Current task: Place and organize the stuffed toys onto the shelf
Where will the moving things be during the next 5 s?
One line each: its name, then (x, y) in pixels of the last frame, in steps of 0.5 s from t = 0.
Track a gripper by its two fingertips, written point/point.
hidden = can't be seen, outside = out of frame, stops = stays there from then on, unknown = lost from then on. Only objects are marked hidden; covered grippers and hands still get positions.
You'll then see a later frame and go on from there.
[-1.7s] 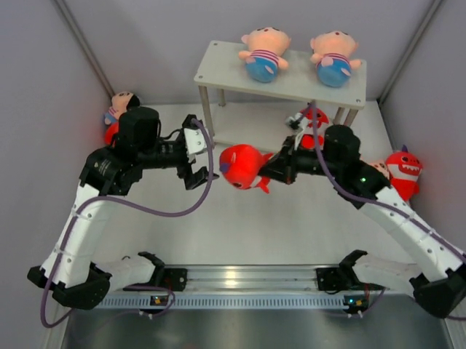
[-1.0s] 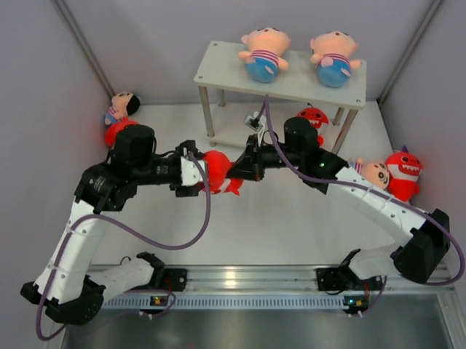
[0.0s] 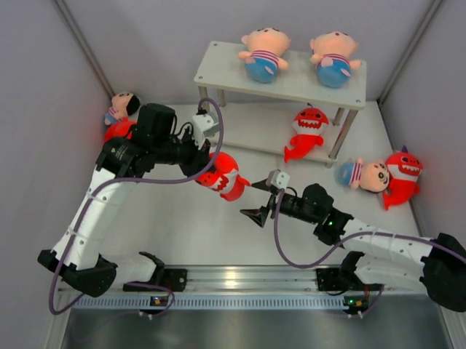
red shark plush: (221, 175) (224, 171) (226, 170) (239, 165) (249, 148) (257, 133) (263, 126) (268, 121) (266, 123) (265, 126) (264, 127)
red shark plush: (308, 132) (308, 132) (308, 132) (308, 132) (308, 132) (308, 132) (308, 132) (308, 132) (318, 135) stops
robot's left gripper: (214, 166)/(215, 167) (218, 161)/(219, 163) (208, 149)/(224, 167) (183, 134)/(206, 152) (180, 134)/(203, 154) (176, 134)/(199, 155) (174, 134)/(198, 155) stops
robot's right gripper: (240, 209)/(251, 185) (231, 193)/(237, 180) (230, 190)/(230, 189) (241, 185)/(242, 185) (241, 157)/(242, 157) (247, 144)/(248, 144) (254, 139)/(256, 142) (258, 129)/(263, 139) (263, 127)/(271, 142) (266, 135)/(276, 150) (271, 143)/(285, 156)

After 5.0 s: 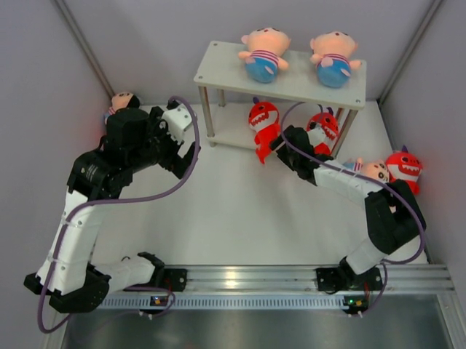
red shark plush: (264, 127) (262, 127) (262, 125) (265, 125) (273, 125) (277, 124) stops
robot's left gripper: (173, 136)/(197, 158) (175, 137)/(198, 159) (175, 137)/(198, 159) (175, 137)/(198, 160) (176, 138)/(199, 160) (177, 138)/(199, 161) (171, 158)/(190, 181) (158, 162)/(177, 181) (127, 144)/(148, 156) (131, 133)/(134, 135) (136, 132)/(136, 132)
robot's right gripper: (271, 143)/(285, 156) (250, 141)/(266, 137) (244, 136)/(260, 126) (257, 134)/(269, 127) (272, 129)/(273, 129) (270, 128)/(284, 125) (258, 141)/(280, 133) (256, 147)/(279, 138) (258, 150)/(281, 140) (256, 158)/(277, 147) (253, 155)/(275, 142)

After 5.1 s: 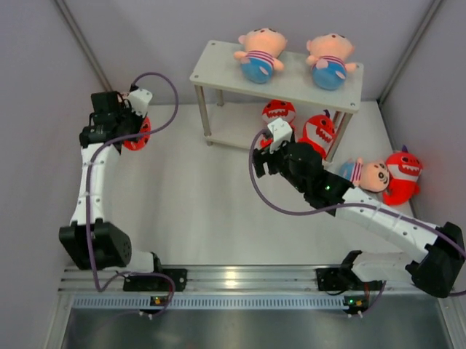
red shark plush: (133, 132) (182, 170) (192, 173) (194, 172) (216, 163) (230, 143) (236, 132) (238, 122) (236, 116) stops
robot's left gripper: (137, 130)/(137, 130) (173, 167)/(173, 167) (181, 173)/(181, 173) (179, 168)/(183, 175) (157, 158)/(175, 173) (152, 163)/(170, 180) (149, 167)/(167, 187) (149, 168)/(167, 188) (149, 170)/(167, 190) (148, 170)/(166, 190) (149, 185)/(168, 201)
robot's right gripper: (250, 156)/(271, 142) (224, 187)/(237, 163) (214, 188)/(226, 163) (211, 169)/(212, 168) (228, 179)/(229, 179) (233, 166)/(234, 166) (233, 152)/(233, 153) (234, 140)/(235, 142) (230, 130)/(240, 139) (227, 139)/(240, 150) (234, 180)/(252, 182)

